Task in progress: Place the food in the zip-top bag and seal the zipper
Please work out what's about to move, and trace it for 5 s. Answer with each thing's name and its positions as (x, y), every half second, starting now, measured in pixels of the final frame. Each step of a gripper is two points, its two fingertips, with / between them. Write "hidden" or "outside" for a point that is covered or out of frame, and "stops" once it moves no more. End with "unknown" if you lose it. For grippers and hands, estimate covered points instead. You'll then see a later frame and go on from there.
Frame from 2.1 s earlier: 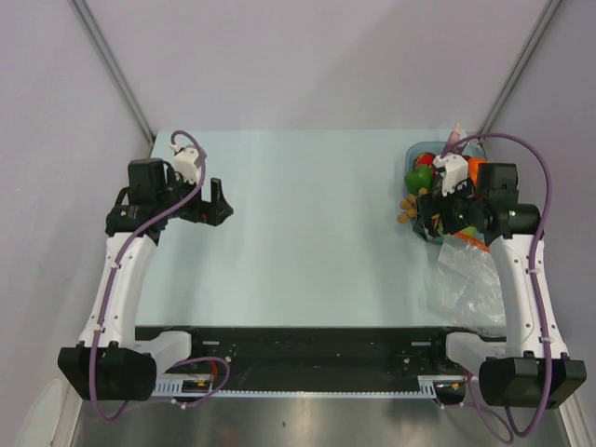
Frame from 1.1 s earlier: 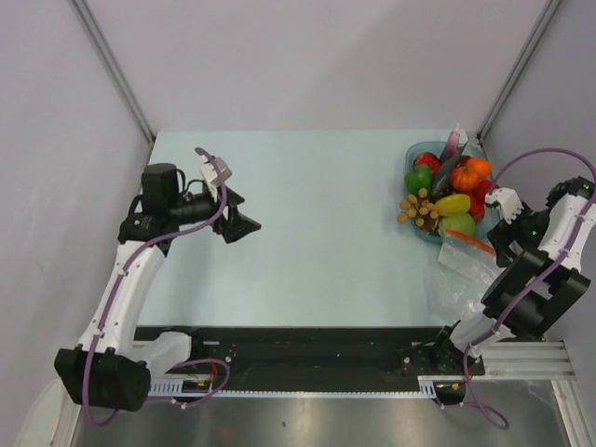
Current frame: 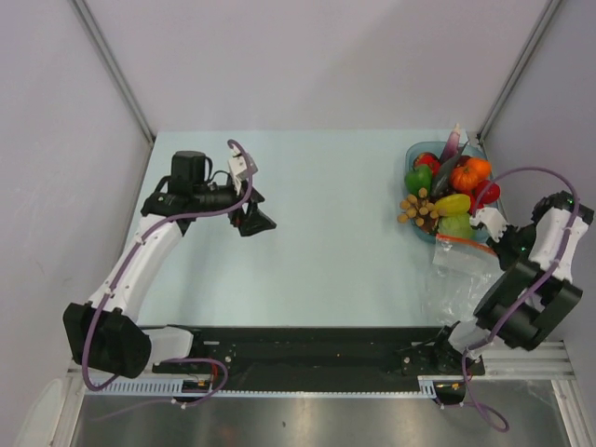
clear zip-top bag with orange zipper: (463, 284) (369, 242) (313, 262) (306, 261) (302, 262) (298, 264) (298, 263) (299, 260) (295, 263) (279, 260) (277, 251)
left gripper: (276, 226)/(264, 199) (252, 212)/(234, 192) (255, 232)/(235, 209) (272, 249)/(259, 222) (286, 254)/(280, 222) (290, 254)/(284, 222) (290, 254)/(285, 223) (293, 254)/(287, 230) (293, 254)/(288, 244) (276, 246)/(274, 242) (280, 237)/(279, 233)
right gripper: (493, 250)/(488, 244) (400, 225)/(399, 221) (328, 231)/(327, 226) (317, 229)/(316, 222) (310, 231)/(309, 223) (308, 234)/(307, 226) (308, 234)/(307, 227) (303, 238)/(302, 231) (298, 244)/(295, 236) (297, 245)/(294, 221) (311, 244)/(318, 225)

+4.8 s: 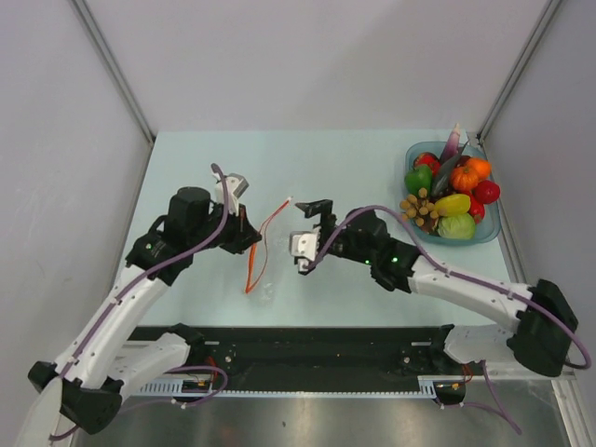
clear zip-top bag with orange zipper: (269, 252) (285, 249) (291, 243) (292, 238) (296, 242) (304, 241) (304, 240) (304, 239) (299, 237) (296, 234) (297, 228)
grey toy fish: (445, 174) (445, 174) (445, 174) (445, 174) (445, 174) (445, 174) (445, 174) (445, 174) (445, 174) (451, 159) (435, 132)
left gripper: (262, 238)/(260, 235) (299, 235)/(298, 232) (290, 228)/(289, 224) (272, 223)/(271, 219) (286, 227)/(285, 224) (302, 226)/(301, 223) (306, 226)/(305, 223) (305, 225)/(304, 222) (303, 223)/(302, 219) (302, 219)/(301, 216) (300, 211)/(299, 209)
right gripper: (298, 244)/(295, 205) (323, 244)/(340, 246) (326, 233)/(338, 240) (318, 222)/(321, 225) (326, 220)/(337, 222) (384, 200)/(403, 202) (462, 161)/(476, 167) (461, 145)/(473, 152) (454, 155)/(461, 159) (455, 138)/(461, 142) (435, 111)/(441, 117)

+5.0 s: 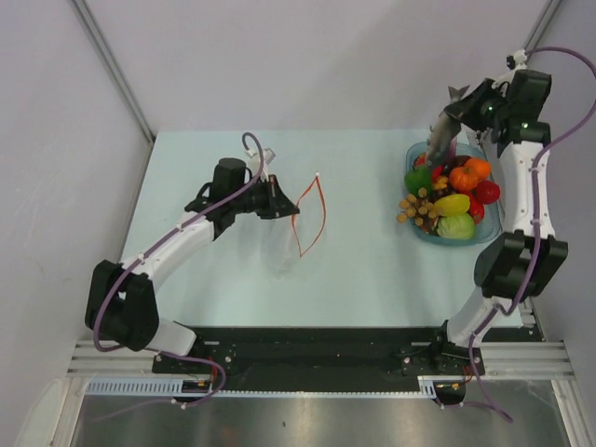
clear zip-top bag with orange zipper: (297, 228) (300, 221) (299, 212) (290, 210) (279, 211) (277, 210) (281, 210) (289, 208) (288, 217) (291, 223) (294, 231)
grey toy fish: (443, 130) (350, 146) (307, 176) (300, 198) (293, 212) (291, 212) (297, 211) (297, 213) (287, 223) (287, 231) (287, 237)
left gripper: (300, 212)/(299, 210) (297, 202)/(296, 198) (292, 194)/(290, 190) (290, 191)/(288, 188) (287, 191)/(286, 188) (288, 192)/(286, 190) (289, 193)/(287, 191) (282, 196)/(281, 193) (269, 211)/(268, 207) (268, 222)/(267, 218) (279, 223)/(278, 219)
right gripper: (444, 110)/(450, 115) (347, 121)/(354, 129) (303, 152)/(310, 161) (294, 183)/(305, 193) (295, 198)/(311, 208) (311, 207)/(328, 212) (315, 214)/(324, 215) (310, 211)/(314, 214) (309, 210)/(312, 213) (317, 209)/(319, 212) (337, 198)/(350, 199)

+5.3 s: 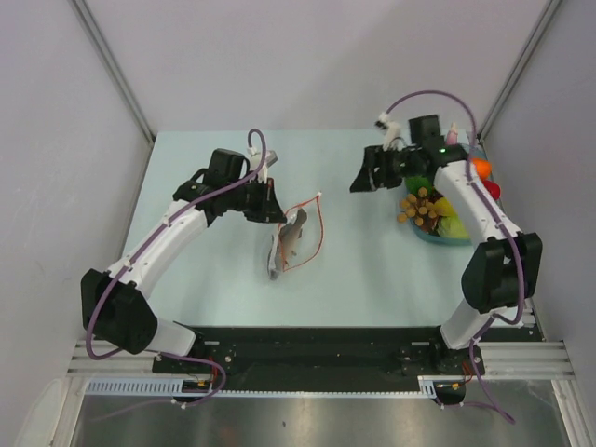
grey toy fish: (287, 240) (288, 237) (288, 237) (288, 237) (289, 235) (288, 233) (285, 232) (279, 229) (284, 226) stops
green bell pepper: (418, 180) (418, 180) (420, 183) (426, 181) (412, 159) (356, 178) (302, 223) (299, 237) (303, 235) (304, 239) (294, 244)
left gripper: (287, 222)/(286, 218) (288, 218)/(287, 215) (288, 218)/(287, 215) (287, 217)/(286, 215) (288, 214)/(287, 212) (289, 209)/(288, 206) (289, 206)/(287, 202) (286, 206)/(284, 202) (285, 205)/(284, 201) (284, 209)/(283, 205) (278, 217)/(277, 214)
right gripper: (350, 191)/(372, 190) (426, 163)/(447, 169) (405, 180)/(429, 177) (411, 177)/(434, 174) (400, 149)/(424, 154) (343, 165)/(368, 175) (298, 207)/(323, 214) (321, 211)/(343, 216) (324, 235)/(335, 235) (322, 238)/(329, 239) (315, 234)/(318, 236)

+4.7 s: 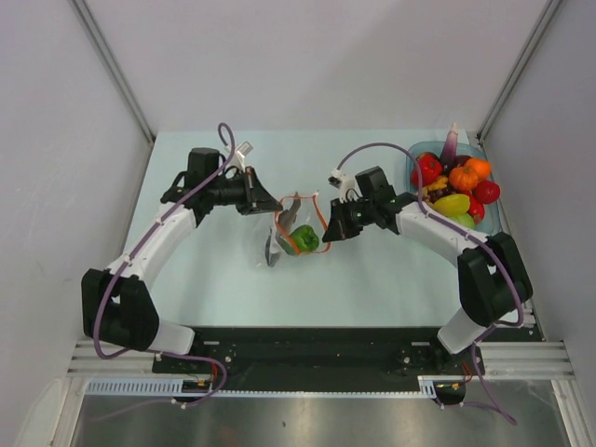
grey toy fish: (282, 229) (284, 229) (295, 231) stops
green bell pepper: (303, 239) (291, 246) (289, 249) (294, 246) stops
yellow starfruit: (452, 205) (452, 205) (452, 205) hidden (452, 205) (452, 205) (452, 205) (452, 205) (425, 186) (372, 177) (303, 215)
left gripper: (283, 209)/(282, 206) (276, 221)/(275, 217) (267, 226)/(266, 222) (271, 225)/(270, 221) (278, 222)/(277, 219) (281, 219)/(280, 216) (281, 217)/(280, 213) stops
right gripper: (322, 239)/(326, 241) (311, 232)/(315, 234) (312, 220)/(316, 223) (331, 214)/(345, 214) (384, 202)/(404, 204) (429, 191)/(452, 207) (437, 200)/(459, 215) (440, 199)/(454, 212) (420, 179)/(428, 196) (374, 167)/(378, 189) (311, 199)/(307, 222)

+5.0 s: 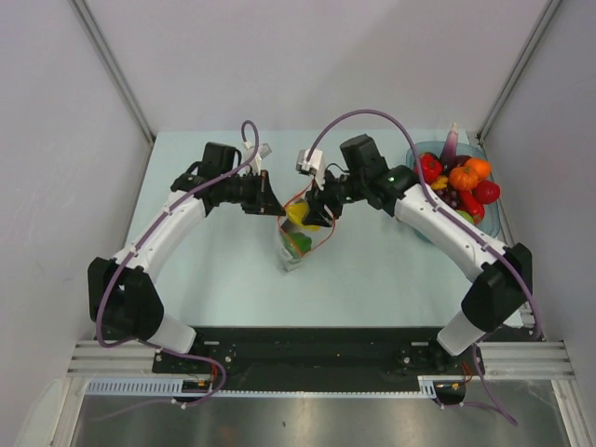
small orange pumpkin: (464, 178) (463, 177) (462, 177) (460, 176) (459, 175) (453, 166) (445, 159) (434, 174) (433, 179) (432, 184) (426, 184)
right gripper: (308, 199)/(304, 223) (342, 192)/(343, 212) (375, 186)/(382, 202) (408, 179)/(421, 191) (442, 172)/(460, 180) (449, 161)/(463, 172) (447, 154)/(454, 168) (438, 166)/(443, 179) (438, 171)/(449, 181) (438, 177)/(454, 182) (426, 179)/(448, 183)

